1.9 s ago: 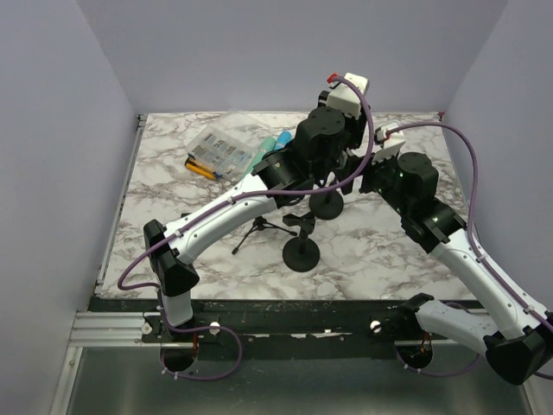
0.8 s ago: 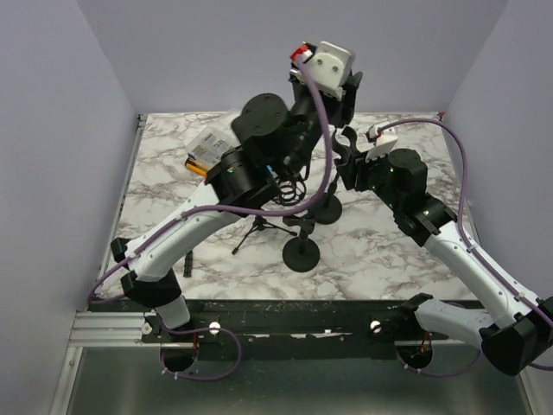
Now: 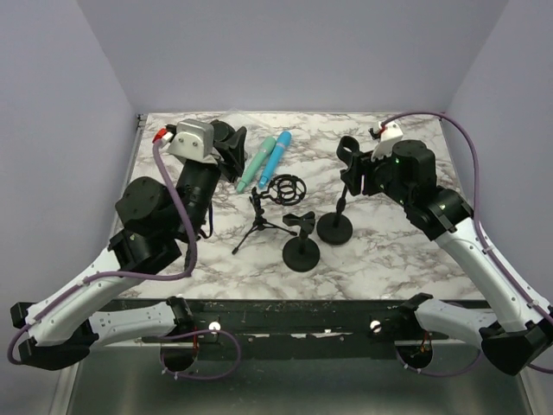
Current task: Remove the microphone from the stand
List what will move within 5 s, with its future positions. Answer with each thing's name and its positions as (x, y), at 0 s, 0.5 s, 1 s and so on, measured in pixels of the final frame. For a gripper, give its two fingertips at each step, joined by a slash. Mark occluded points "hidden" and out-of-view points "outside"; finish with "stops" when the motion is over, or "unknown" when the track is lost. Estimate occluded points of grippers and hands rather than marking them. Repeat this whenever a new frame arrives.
black microphone: (230, 143) (222, 158) (222, 164) (221, 164) (220, 164) (229, 172) (249, 193) (259, 206) stops
tall black round-base microphone stand: (340, 195) (335, 204) stops
robot's left gripper: (223, 120)/(242, 125) (214, 140)/(231, 143) (215, 148)/(231, 150) (213, 148)/(230, 150) (212, 147)/(229, 149) (217, 148)/(233, 151) (247, 163)/(257, 176) (263, 185)/(268, 203) (262, 187)/(266, 206) (263, 187)/(268, 206) (258, 179)/(266, 209)
robot's right gripper: (343, 175)/(361, 169) (336, 191)/(354, 183) (332, 198)/(358, 188) (337, 180)/(368, 174) (350, 169)/(382, 167) (345, 165)/(380, 162) (284, 169)/(303, 146) (268, 203)/(268, 177) (276, 217)/(267, 190) (265, 226)/(255, 204) (257, 216)/(254, 207)

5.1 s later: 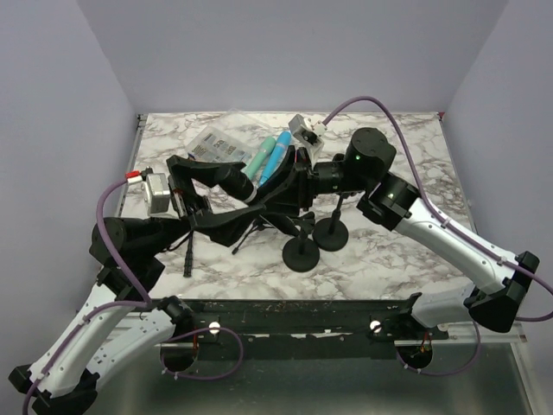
black microphone: (257, 203) (297, 131) (353, 109) (332, 144) (314, 167) (299, 166) (288, 165) stops
robot's left gripper: (246, 166)/(264, 205) (180, 146)/(215, 153) (184, 147)/(220, 152) (189, 147)/(224, 151) (192, 148)/(227, 152) (193, 148)/(227, 152) (193, 148)/(226, 151) (194, 148)/(228, 152) (207, 148)/(242, 156) (218, 150)/(251, 161) (222, 150)/(255, 162)
robot's right gripper: (254, 205)/(253, 195) (302, 106)/(311, 104) (357, 102)/(364, 106) (328, 152)/(334, 157) (315, 164)/(320, 169) (310, 160)/(316, 168) (308, 156)/(318, 168) (341, 144)/(358, 156) (378, 143)/(399, 153) (358, 164)/(375, 163) (347, 172)/(358, 170)

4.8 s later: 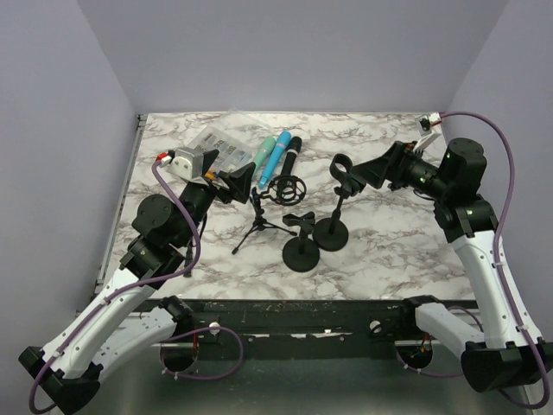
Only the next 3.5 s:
robot's left gripper: (222, 150)/(254, 162) (222, 150)/(255, 162) (224, 151)/(256, 163) (225, 151)/(257, 163) (224, 151)/(257, 163) (192, 147)/(228, 158) (128, 176)/(166, 182) unknown
robot's right gripper: (353, 168)/(366, 166) (346, 173)/(355, 171) (344, 180)/(352, 178) (336, 199)/(345, 199) (334, 195)/(354, 197) (375, 161)/(405, 164) (440, 163)/(475, 176) unknown

